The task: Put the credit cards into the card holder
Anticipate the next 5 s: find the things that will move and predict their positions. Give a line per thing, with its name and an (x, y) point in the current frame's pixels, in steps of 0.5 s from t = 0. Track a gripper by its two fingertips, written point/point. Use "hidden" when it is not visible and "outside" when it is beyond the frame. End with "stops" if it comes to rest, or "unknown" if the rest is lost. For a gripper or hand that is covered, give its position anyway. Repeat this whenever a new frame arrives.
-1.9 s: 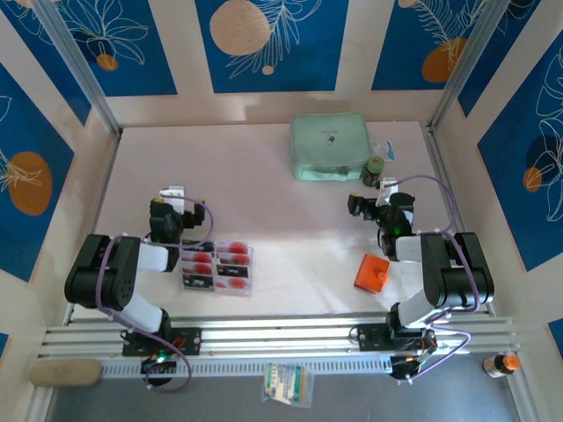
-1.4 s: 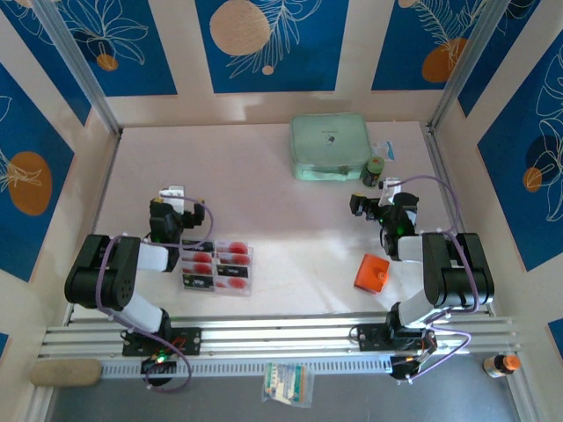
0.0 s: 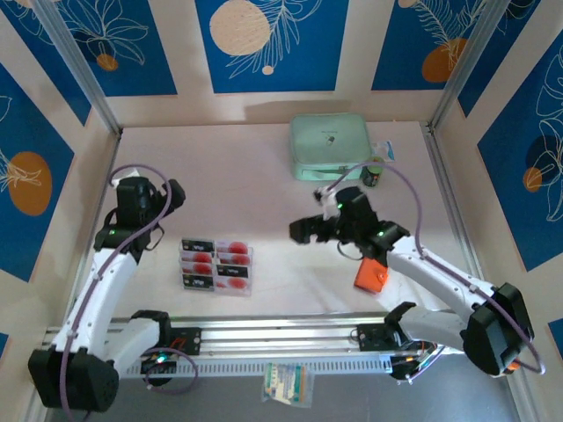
clear plastic tray of credit cards: (216, 267) (216, 267) (216, 267) (217, 263) (223, 252) (233, 244) (244, 236) (248, 233) (248, 233) (251, 230) (265, 219)
robot's left gripper: (144, 206)/(173, 188) (162, 249)/(187, 229) (172, 248)/(195, 228) (178, 246)/(200, 226) (184, 239)/(204, 219) (195, 232)/(213, 212) (219, 208)/(239, 191) (212, 188)/(235, 173) (171, 172)/(194, 154) (152, 175)/(173, 154) (151, 175)/(170, 153)
robot's right gripper: (292, 227)/(316, 220) (265, 295)/(286, 274) (254, 290)/(275, 269) (252, 277)/(275, 259) (262, 258)/(287, 244) (271, 240)/(297, 228) (286, 226)/(312, 218) (278, 226)/(305, 217) (213, 278)/(234, 258) (185, 268)/(206, 248) (192, 239)/(215, 223)

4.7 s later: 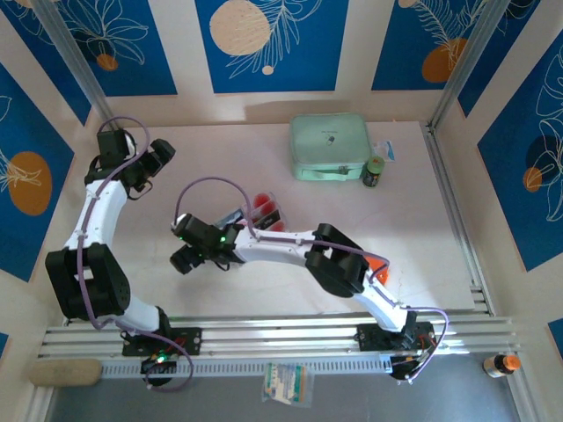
clear plastic tray of credit cards: (252, 229) (274, 213) (281, 208) (281, 207) (281, 207) (281, 207) (277, 198) stops
robot's left gripper: (149, 175)/(169, 153) (153, 179)/(172, 157) (163, 192)/(181, 170) (175, 198)/(193, 178) (182, 199)/(200, 179) (183, 199)/(201, 179) (185, 199)/(203, 180) (195, 204)/(214, 186) (220, 224)/(243, 212) (224, 224)/(247, 212) (226, 218)/(249, 206)
robot's right gripper: (182, 258)/(203, 239) (202, 224)/(226, 210) (201, 222)/(224, 207) (245, 251)/(269, 241) (248, 250)/(273, 243) (240, 246)/(264, 241) (231, 222)/(255, 220) (262, 229)/(286, 229) (356, 261)/(371, 274) (370, 277)/(386, 297) (366, 273)/(380, 290)

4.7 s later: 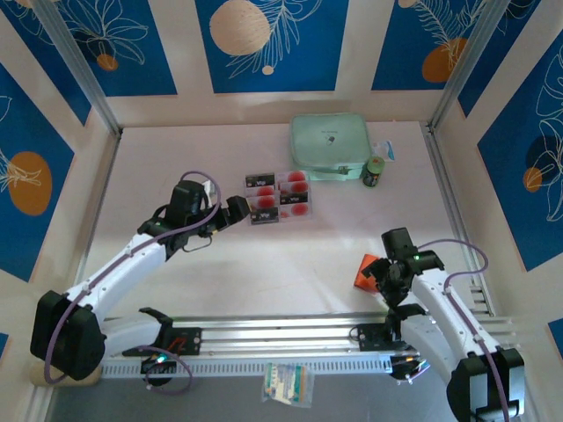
orange card holder: (372, 273) (368, 269) (365, 266) (364, 266) (364, 264) (362, 260) (345, 248) (306, 226) (276, 206) (264, 195) (262, 192)
robot's left gripper: (225, 221)/(248, 209) (227, 217)/(250, 205) (228, 216)/(252, 204) (229, 215)/(252, 203) (231, 212)/(254, 201) (232, 213)/(256, 202) (231, 213)/(255, 201) (230, 216)/(254, 205) (240, 204)/(257, 187) (250, 194)/(258, 177) (254, 186)/(257, 180)
robot's right gripper: (369, 278)/(386, 298) (367, 274)/(376, 287) (369, 279)/(369, 279) (361, 270)/(371, 284) (358, 270)/(365, 281) (361, 273)/(361, 273) (351, 262)/(351, 262) (309, 240)/(309, 240) (281, 211)/(281, 211) (270, 204)/(270, 204) (269, 203)/(269, 203)

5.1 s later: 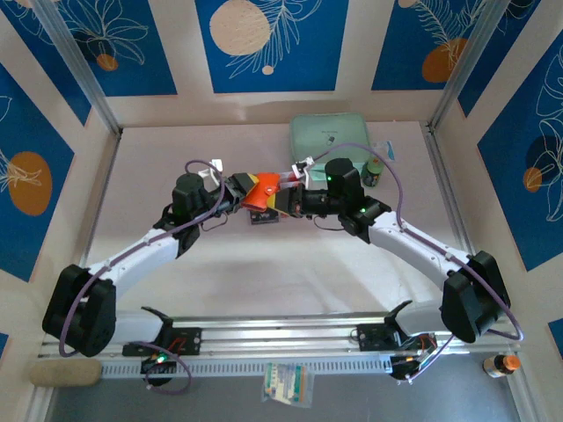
orange card holder: (261, 192) (260, 193) (257, 201) (257, 209) (255, 214) (255, 215) (254, 215) (251, 216) (251, 217) (255, 215) (241, 206)
robot's left gripper: (255, 185)/(256, 180) (256, 182)/(256, 180) (252, 194)/(253, 192) (247, 200)/(248, 198) (248, 208)/(250, 206) (247, 203)/(249, 202) (247, 203)/(249, 202) (246, 205)/(248, 204) (247, 208)/(249, 206) (248, 204)/(250, 203) (226, 189)/(228, 188)
robot's right gripper: (268, 202)/(268, 202) (273, 202)/(278, 205) (274, 197)/(289, 200) (259, 210)/(275, 211) (269, 222)/(281, 223) (291, 232)/(302, 234) (264, 207)/(276, 210) (258, 219)/(267, 220) (260, 224)/(260, 224) (286, 248)/(286, 248) (277, 228)/(282, 229)

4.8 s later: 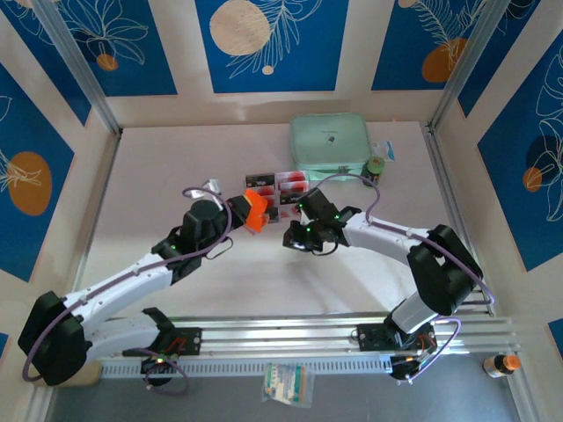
clear plastic tray of credit cards: (278, 198) (278, 198) (277, 195) (277, 187) stops
orange card holder: (253, 211) (223, 199) (219, 199) (222, 200) (235, 195) (251, 189) (255, 181) (257, 176) stops
robot's left gripper: (244, 200)/(246, 199) (208, 186)/(210, 184) (208, 188)/(210, 186) (210, 190)/(212, 189) (218, 198)/(219, 196) (239, 182)/(239, 180) (245, 173)/(245, 171) stops
robot's right gripper: (287, 244)/(290, 244) (253, 223)/(257, 224) (241, 222)/(244, 222) (248, 206)/(250, 206) (264, 218)/(274, 219) (268, 195)/(281, 202) (272, 182)/(280, 187) (274, 181)/(280, 186) (272, 179)/(276, 184) (270, 176)/(273, 181) (269, 176)/(271, 179)

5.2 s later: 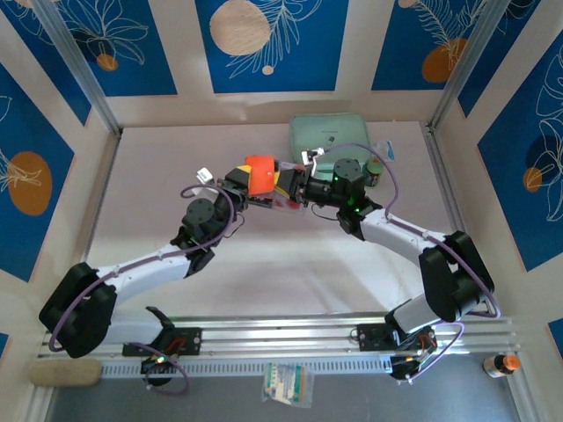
orange card holder: (260, 176) (265, 187) (270, 197) (275, 209) (276, 224) (278, 232) (280, 235) (279, 243) (274, 248) (270, 251) (267, 252)
robot's left gripper: (249, 170)/(249, 168) (251, 170)/(250, 168) (254, 182)/(253, 165) (228, 206)/(247, 189) (253, 201)/(285, 204) (249, 213)/(281, 218) (240, 217)/(271, 224) (230, 229)/(261, 238) (228, 234)/(258, 243) (225, 239)/(254, 248) (223, 238)/(252, 248)
robot's right gripper: (270, 179)/(272, 182) (273, 181)/(273, 181) (278, 188)/(278, 189) (289, 215)/(289, 215) (286, 229)/(287, 230) (286, 231)/(287, 232) (290, 231)/(291, 231) (296, 241)/(296, 242) (290, 246)/(291, 247) (289, 249)/(292, 251) (294, 243)/(301, 246)

